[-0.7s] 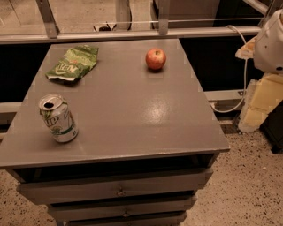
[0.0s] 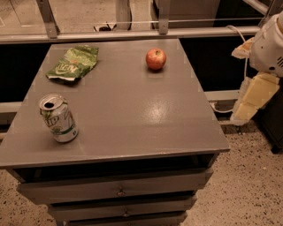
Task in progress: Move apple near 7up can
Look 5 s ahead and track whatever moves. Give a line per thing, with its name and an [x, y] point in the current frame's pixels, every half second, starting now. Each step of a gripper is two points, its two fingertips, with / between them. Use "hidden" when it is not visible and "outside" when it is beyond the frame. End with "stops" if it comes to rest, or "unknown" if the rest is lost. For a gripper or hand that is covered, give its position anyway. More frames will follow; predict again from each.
red apple: [156, 59] [156, 59] [156, 59] [156, 59] [156, 59] [156, 59] [156, 59] [156, 59] [157, 57] [158, 53] [154, 57]
robot gripper: [236, 122]/[233, 54] [215, 103]/[221, 47] [194, 84]/[209, 40] [190, 82]/[206, 39] [185, 79]/[203, 39] [166, 76]/[188, 41] [152, 72]/[177, 43] [147, 67]/[168, 44] [148, 61]/[156, 48] [149, 58]/[157, 43] [145, 62]/[152, 47]

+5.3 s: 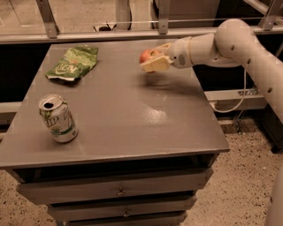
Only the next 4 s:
red apple: [151, 61] [136, 77] [122, 87] [111, 95] [105, 102] [98, 109] [94, 113] [91, 115] [87, 117]
robot gripper: [142, 67]/[149, 51] [129, 86]/[134, 67] [117, 97]/[119, 76] [106, 106]/[108, 83] [100, 113]/[101, 90] [94, 121]/[93, 97] [90, 128]/[89, 99] [88, 133]/[86, 98] [86, 139]/[83, 98]

